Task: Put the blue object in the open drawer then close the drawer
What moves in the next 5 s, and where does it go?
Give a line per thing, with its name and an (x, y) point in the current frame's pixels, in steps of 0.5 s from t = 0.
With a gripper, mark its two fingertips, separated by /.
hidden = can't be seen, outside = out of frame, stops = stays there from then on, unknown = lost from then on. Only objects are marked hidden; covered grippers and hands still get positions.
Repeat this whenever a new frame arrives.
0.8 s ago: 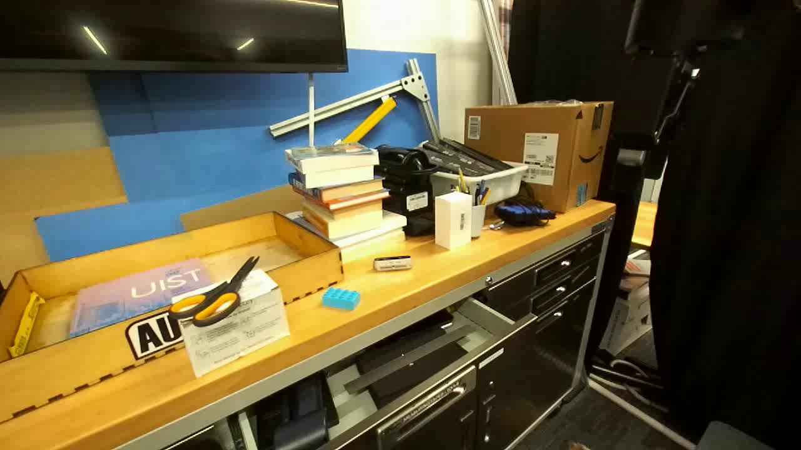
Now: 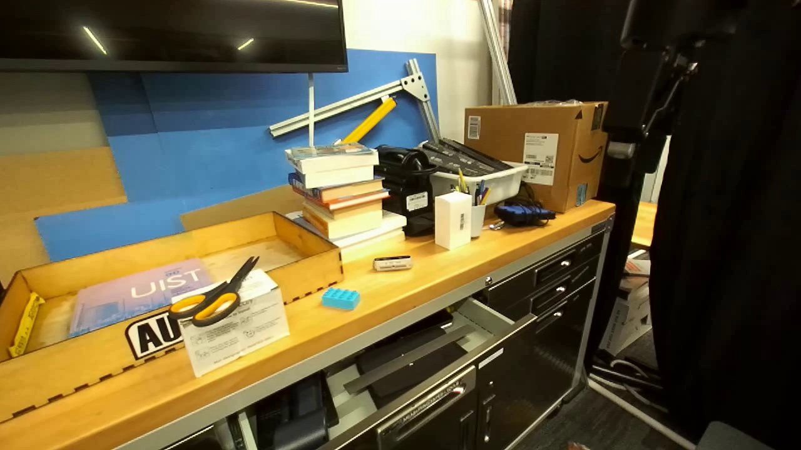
blue pill box: (340, 299) (340, 299) (340, 299) (340, 299) (350, 297) (365, 295) (379, 292) (434, 327) (466, 343) (476, 344) hidden
gripper: (642, 171)/(616, 184) (513, 175)/(472, 191) (436, 235)/(398, 259) (373, 276)/(333, 300) (363, 281)/(323, 303) (364, 293)/(339, 306) (392, 294)/(377, 301) (463, 301)/(448, 308) (485, 307)/(447, 323) (543, 321)/(497, 339) (557, 341)/(509, 356)

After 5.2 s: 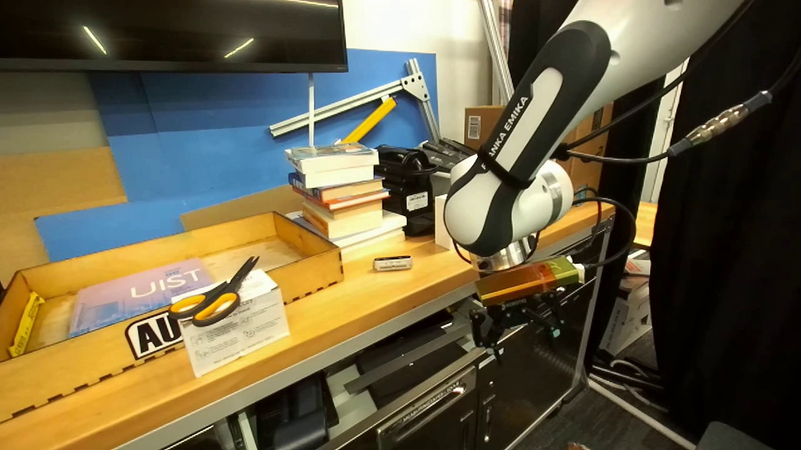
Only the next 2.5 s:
wide black metal drawer: (379, 390) (379, 390) (369, 386) (358, 381) (351, 377) (345, 374)
gripper: (552, 350)/(503, 364) (550, 357)/(501, 371) (514, 364)/(480, 371) (453, 364)/(447, 364) (423, 359)/(418, 358) (440, 364)/(420, 361)

